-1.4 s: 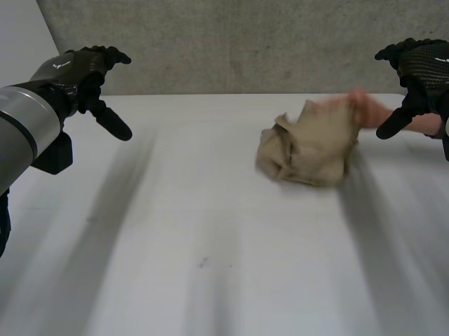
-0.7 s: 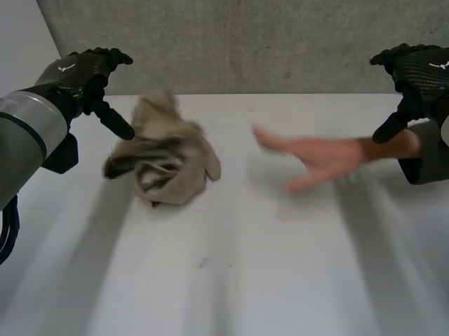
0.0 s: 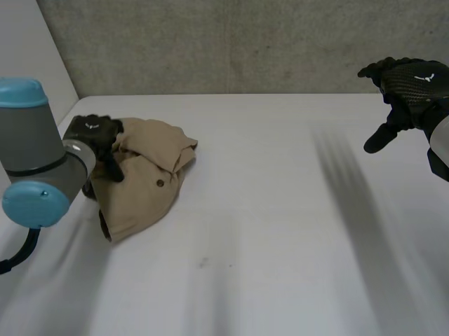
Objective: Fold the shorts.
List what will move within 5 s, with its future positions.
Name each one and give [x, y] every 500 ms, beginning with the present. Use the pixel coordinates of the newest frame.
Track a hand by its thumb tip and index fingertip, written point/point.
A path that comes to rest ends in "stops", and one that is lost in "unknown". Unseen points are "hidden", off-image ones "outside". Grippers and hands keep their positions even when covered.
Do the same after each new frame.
khaki shorts: [140, 174] [199, 193] [257, 213] [282, 216] [283, 208] [287, 211] [289, 219] [281, 212] [272, 205] [265, 199] [263, 195]
left robot hand: [120, 178]/[121, 129] [154, 191]/[160, 134] [188, 204]/[199, 140] [207, 219]/[219, 153] [215, 235]/[228, 170] [219, 223]/[230, 172] [218, 200]/[226, 166] [212, 205]/[221, 171] [207, 210]/[215, 175] [203, 211]/[212, 176] [203, 211]/[211, 172]
right robot hand: [368, 149]/[359, 74] [359, 166]/[339, 95] [351, 183]/[319, 116] [330, 191]/[298, 135] [301, 192]/[276, 155] [306, 198]/[284, 163] [330, 204]/[308, 161] [339, 193]/[321, 146] [347, 182]/[333, 130] [342, 193]/[331, 136] [296, 262]/[284, 204]

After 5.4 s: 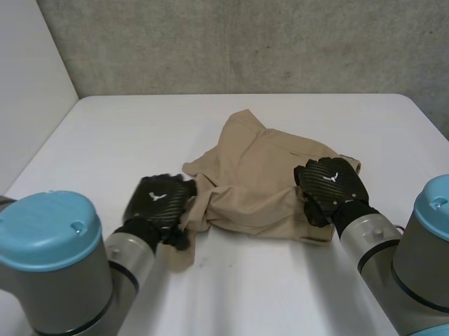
khaki shorts: [265, 186] [255, 181] [242, 177] [234, 137] [238, 111] [235, 189] [235, 203] stops
left robot hand: [185, 244]/[194, 190] [167, 225]/[171, 193] [137, 173]/[138, 154] [105, 69]/[110, 57] [108, 57]/[119, 46] [134, 189]/[144, 162] [140, 215]/[151, 178] [142, 215]/[153, 168] [143, 215]/[155, 158] [140, 239]/[154, 189] [145, 241]/[157, 200]
right robot hand: [311, 217]/[298, 183] [316, 206]/[303, 172] [335, 177]/[316, 141] [352, 96]/[335, 63] [337, 75]/[327, 47] [320, 200]/[302, 165] [320, 228]/[303, 195] [325, 231]/[310, 203] [330, 234]/[317, 210] [331, 240]/[318, 215] [331, 242]/[318, 216]

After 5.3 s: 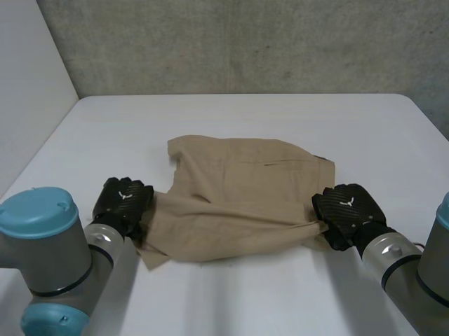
khaki shorts: [236, 200] [228, 178] [222, 164] [229, 179] [223, 156] [210, 108] [226, 183] [231, 221] [235, 240] [235, 234] [228, 237]
left robot hand: [141, 236]/[152, 203] [116, 176]/[125, 151] [96, 122]/[102, 103] [92, 94]/[95, 74] [91, 88]/[93, 68] [93, 98]/[95, 77] [125, 235]/[130, 215] [123, 276]/[143, 232] [138, 246]/[166, 186] [167, 183]/[181, 160] [141, 186]/[159, 148]
right robot hand: [332, 241]/[319, 213] [335, 220]/[324, 194] [340, 190]/[330, 165] [352, 126]/[341, 100] [350, 100]/[340, 75] [340, 99]/[332, 77] [327, 210]/[311, 185] [351, 265]/[324, 236] [367, 281]/[335, 251] [365, 273]/[333, 240] [365, 272]/[332, 239]

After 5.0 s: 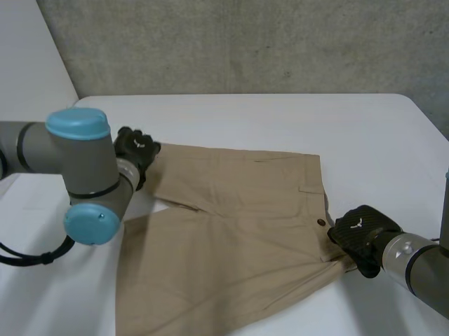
khaki shorts: [228, 237] [228, 237] [228, 237] [228, 237] [228, 237] [224, 237] [216, 238] [214, 238] [213, 235] [214, 227] [215, 222]
left robot hand: [141, 186]/[159, 148] [162, 192]/[175, 155] [138, 197]/[152, 169] [144, 189]/[159, 158] [157, 179]/[173, 141] [142, 190]/[153, 167] [122, 211]/[136, 169] [132, 234]/[147, 176] [144, 295]/[163, 229] [151, 323]/[169, 253] [150, 325]/[165, 263]
right robot hand: [365, 272]/[332, 239] [365, 273]/[332, 239] [365, 274]/[332, 239] [365, 273]/[332, 239] [365, 273]/[332, 239] [365, 271]/[332, 237] [360, 270]/[328, 234] [343, 269]/[309, 228] [334, 269]/[297, 232] [309, 235]/[283, 200] [318, 238]/[296, 206]

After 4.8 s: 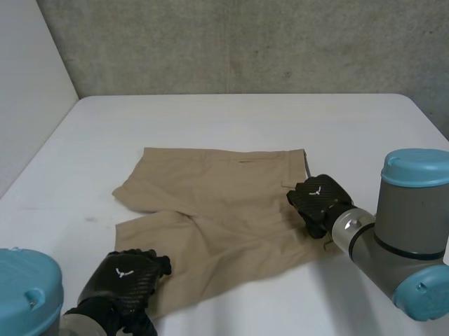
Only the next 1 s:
left robot hand: [152, 335]/[168, 269] [148, 307]/[161, 255] [145, 279]/[154, 242]
right robot hand: [314, 234]/[290, 200] [324, 245]/[303, 216] [333, 257]/[316, 232]

